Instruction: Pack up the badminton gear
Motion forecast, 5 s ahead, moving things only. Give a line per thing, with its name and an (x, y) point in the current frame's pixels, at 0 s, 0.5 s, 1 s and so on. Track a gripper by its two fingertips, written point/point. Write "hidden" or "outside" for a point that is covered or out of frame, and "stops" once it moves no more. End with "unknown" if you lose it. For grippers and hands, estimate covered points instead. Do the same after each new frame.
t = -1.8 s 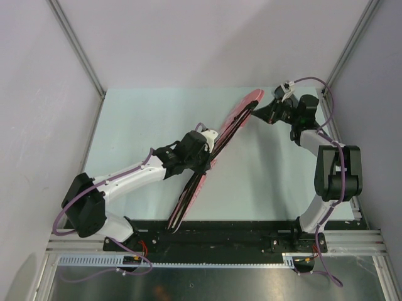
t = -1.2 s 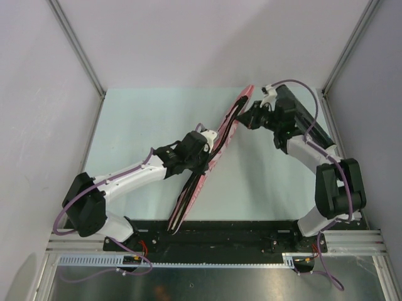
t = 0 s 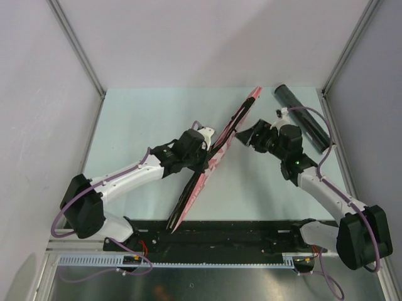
pink racket bag: (213, 156) (213, 156) (212, 154) (206, 153) (193, 149) (188, 146) (181, 147) (177, 147) (185, 147) (202, 150) (201, 157)
robot's left gripper: (207, 165)/(207, 165) (208, 166)/(208, 166) (210, 156)/(220, 161) (207, 108)/(216, 104) (203, 84)/(218, 77) (194, 79)/(202, 76) (186, 76)/(186, 76) (175, 74)/(175, 74) (166, 72)/(166, 72) (149, 113)/(149, 113) (143, 136)/(155, 124)
robot's right gripper: (236, 134)/(246, 139) (238, 118)/(248, 125) (241, 117)/(242, 117) (228, 110)/(228, 110) (202, 100)/(203, 99) (194, 100)/(195, 99) (189, 113)/(201, 109) (180, 138)/(198, 131) (183, 153)/(183, 153) (216, 142)/(216, 142) (213, 164)/(213, 164)

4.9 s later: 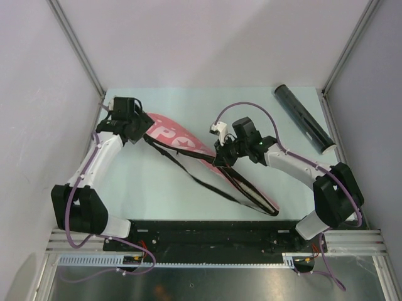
pink racket bag: (201, 157) (199, 157) (200, 157) (199, 162) (199, 163) (199, 163) (198, 163) (197, 164) (197, 165) (197, 165) (192, 163)
robot's left gripper: (142, 135)/(152, 124) (155, 149)/(165, 136) (168, 138)/(168, 138) (166, 139)/(166, 139) (165, 141)/(165, 141) (166, 141)/(166, 141) (165, 142)/(165, 142) (166, 143)/(166, 143) (165, 144)/(165, 144) (165, 144)/(165, 144) (155, 139)/(155, 139)
robot's right gripper: (214, 164)/(214, 164) (213, 163)/(213, 163) (210, 165)/(215, 160) (181, 159)/(195, 147) (170, 162)/(178, 145) (172, 155)/(183, 147) (176, 154)/(183, 157) (169, 156)/(175, 158) (169, 153)/(175, 155) (174, 151)/(174, 151) (184, 161)/(184, 161)

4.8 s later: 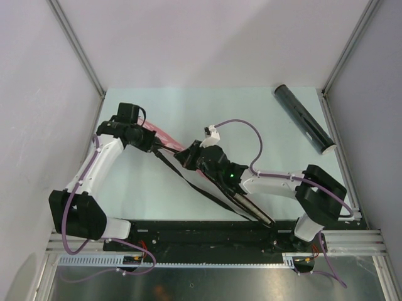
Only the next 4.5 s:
pink racket bag: (197, 166) (181, 156) (174, 150) (175, 148) (192, 144) (225, 147) (242, 138) (252, 135) stops
robot's left gripper: (162, 145)/(162, 145) (141, 128)/(141, 128) (129, 115)/(129, 115) (131, 112)/(131, 112) (161, 109)/(161, 109) (206, 113)/(206, 113) (212, 112)/(218, 105) (187, 120)/(199, 108) (179, 115)/(195, 113) (165, 116)/(182, 124)
robot's right gripper: (176, 154)/(176, 154) (209, 179)/(209, 179) (239, 189)/(239, 189) (232, 191)/(244, 188) (222, 184)/(239, 177) (237, 173)/(255, 167) (268, 149)/(269, 148) (265, 158)/(279, 151) (242, 152)/(265, 146) (272, 141)/(296, 139)

